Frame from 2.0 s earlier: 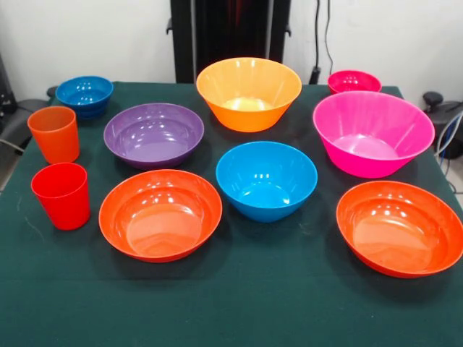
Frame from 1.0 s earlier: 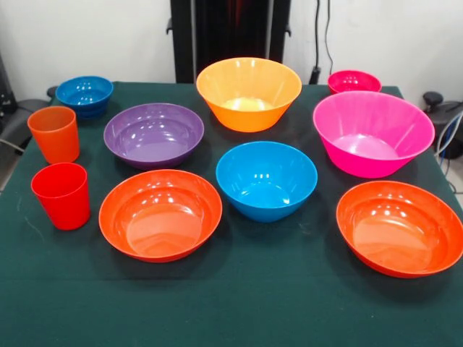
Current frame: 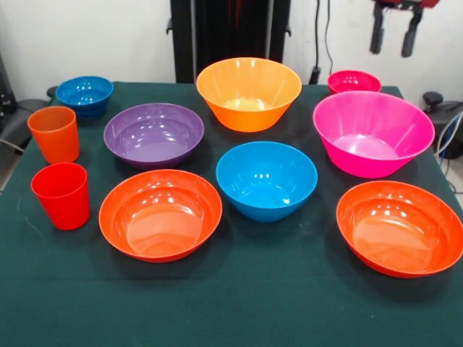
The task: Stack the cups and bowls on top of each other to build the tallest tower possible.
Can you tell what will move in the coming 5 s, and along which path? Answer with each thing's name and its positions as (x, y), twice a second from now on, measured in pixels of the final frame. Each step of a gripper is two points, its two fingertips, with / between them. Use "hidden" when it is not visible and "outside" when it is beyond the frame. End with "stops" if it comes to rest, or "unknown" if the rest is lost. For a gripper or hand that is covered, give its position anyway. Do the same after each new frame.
gripper: (399, 61)/(376, 59) (351, 92)/(329, 89) (340, 105)/(319, 103) (332, 112)/(311, 110) (324, 120)/(303, 118) (323, 119)/(302, 118) (328, 101)/(305, 99) (328, 87)/(304, 84) (326, 87)/(301, 83) (316, 90)/(292, 86) (287, 93)/(261, 90)

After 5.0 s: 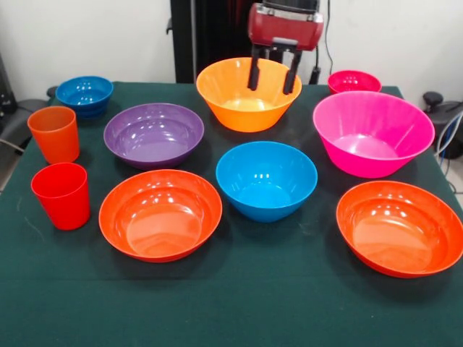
gripper: (286, 93)/(261, 90) (260, 92)/(233, 89) (267, 101)/(238, 100) (282, 128)/(252, 131) (275, 137)/(245, 142) (252, 129)/(221, 136) (231, 126)/(198, 132) (225, 149)/(188, 155) (218, 161)/(182, 168) (203, 157)/(166, 163) (186, 159)/(147, 163)

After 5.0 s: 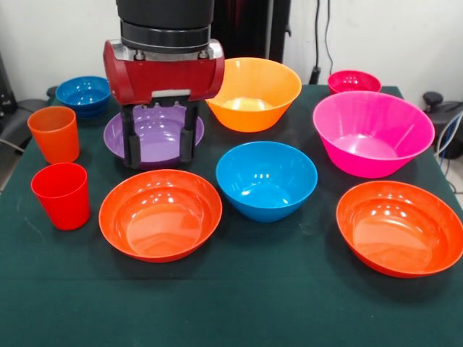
shallow orange bowl: (161, 215) (161, 215) (161, 215) (161, 215) (161, 215) (157, 210) (154, 207) stops
gripper: (185, 160)/(146, 164) (188, 172)/(151, 178) (207, 195)/(173, 202) (223, 228)/(191, 236) (236, 245)/(207, 253) (222, 243)/(193, 249) (207, 223)/(178, 227) (221, 202)/(192, 204) (260, 189)/(232, 192) (290, 188)/(264, 191) (313, 194)/(287, 197)

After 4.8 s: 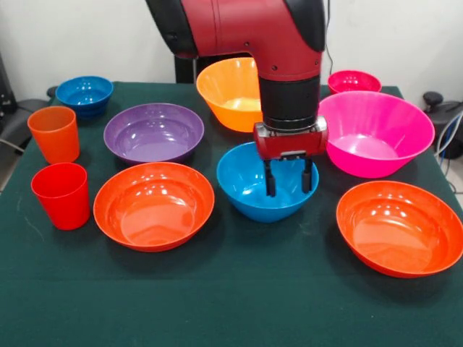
large blue bowl: (268, 181) (287, 188) (304, 186) (310, 184) (310, 184) (310, 184) (314, 181) (321, 178) (346, 184) stops
shallow orange bowl: (401, 229) (401, 229) (409, 232) (414, 233) (414, 233) (414, 233) (415, 234) (419, 236) (443, 248) stops
large pink bowl: (373, 134) (373, 134) (373, 134) (373, 134) (373, 134) (373, 134) (375, 133) (379, 131) (389, 130) stops
gripper: (305, 192)/(279, 195) (323, 194)/(297, 196) (338, 190)/(312, 192) (350, 172)/(324, 174) (353, 166)/(326, 167) (352, 165)/(324, 166) (352, 170)/(326, 171) (366, 177)/(340, 178) (390, 176)/(363, 178) (381, 155)/(353, 156) (372, 146)/(343, 146)

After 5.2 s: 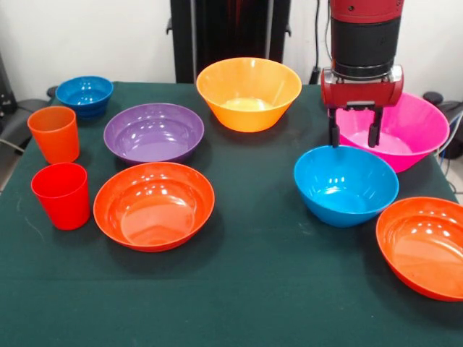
gripper: (372, 147)/(344, 147) (381, 151)/(352, 152) (396, 153)/(365, 154) (432, 151)/(400, 153) outside/(448, 164) outside outside outside outside (448, 215)/(396, 209) (335, 235)/(286, 227)

